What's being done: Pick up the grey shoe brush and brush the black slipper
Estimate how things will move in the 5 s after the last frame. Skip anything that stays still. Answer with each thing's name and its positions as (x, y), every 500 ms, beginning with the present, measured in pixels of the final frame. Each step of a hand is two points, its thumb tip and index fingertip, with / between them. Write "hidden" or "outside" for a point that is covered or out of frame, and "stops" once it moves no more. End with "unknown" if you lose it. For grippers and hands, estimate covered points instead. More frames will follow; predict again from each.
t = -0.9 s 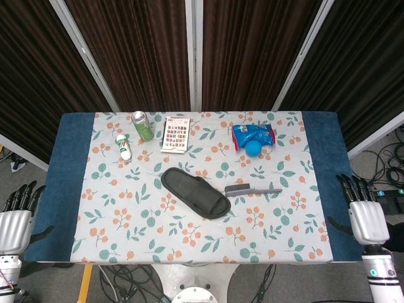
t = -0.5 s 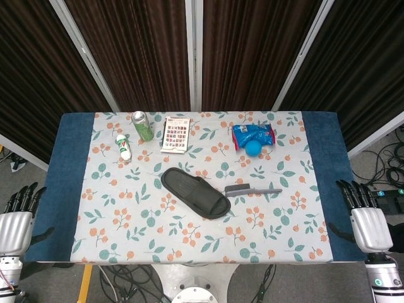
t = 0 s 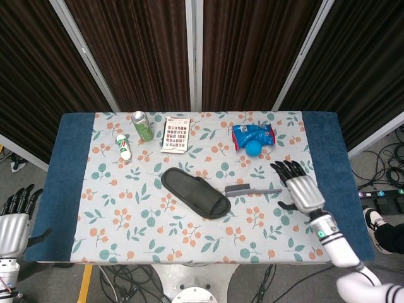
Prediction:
grey shoe brush: (252, 190) (252, 190) (251, 186) (251, 181) (251, 181) (251, 181) (251, 181) (250, 182) (249, 181) (245, 178) (246, 172)
left robot hand: (51, 229)/(42, 189) (49, 231)/(41, 191) (48, 231)/(39, 191) (47, 232)/(38, 191) (49, 231)/(40, 191) (48, 232)/(40, 192) (47, 234)/(38, 193) (47, 234)/(37, 194) (47, 234)/(37, 194) (54, 229)/(46, 188) (80, 217)/(82, 177)
right robot hand: (278, 202)/(271, 164) (245, 195)/(230, 160) (240, 188)/(226, 153) (242, 182)/(229, 149) (262, 188)/(251, 160) (268, 191)/(260, 168) (265, 192)/(259, 172) (261, 193)/(258, 176) (259, 194)/(255, 175) (255, 189)/(252, 173) (258, 180)/(254, 167)

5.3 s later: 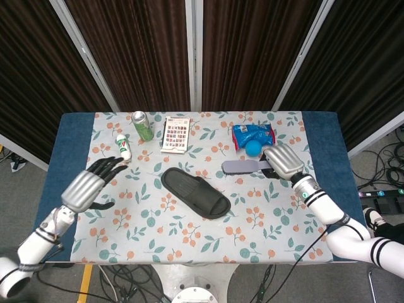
grey shoe brush: (251, 166) (250, 167) (243, 175) (233, 182) (221, 189) (223, 196) (219, 189) (225, 193) (223, 192) (239, 188) (253, 182)
left robot hand: (114, 203)/(128, 167) (153, 190)/(175, 161) (163, 193)/(183, 168) (169, 194)/(187, 172) (169, 194)/(188, 172) (168, 194)/(187, 172) (167, 194)/(186, 172) (166, 194)/(185, 171) (166, 194)/(185, 171) (165, 190)/(185, 165) (156, 184)/(174, 154)
right robot hand: (264, 173)/(261, 160) (264, 174)/(260, 161) (258, 180)/(253, 167) (248, 186)/(242, 174) (236, 191)/(228, 180) (236, 197)/(228, 186) (233, 192)/(226, 180) (239, 195)/(231, 184) (237, 194)/(230, 183) (252, 192)/(245, 180) (265, 187)/(259, 174)

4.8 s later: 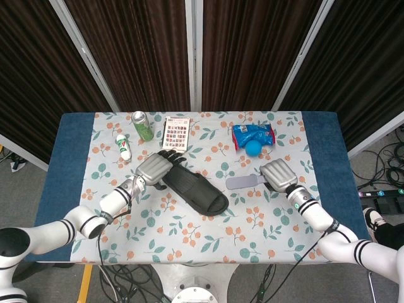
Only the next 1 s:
left robot hand: (166, 187)/(186, 159) (142, 181)/(157, 146) (134, 182)/(148, 147)
right robot hand: (266, 186)/(261, 173) (263, 188)/(258, 175) (266, 193)/(252, 162)

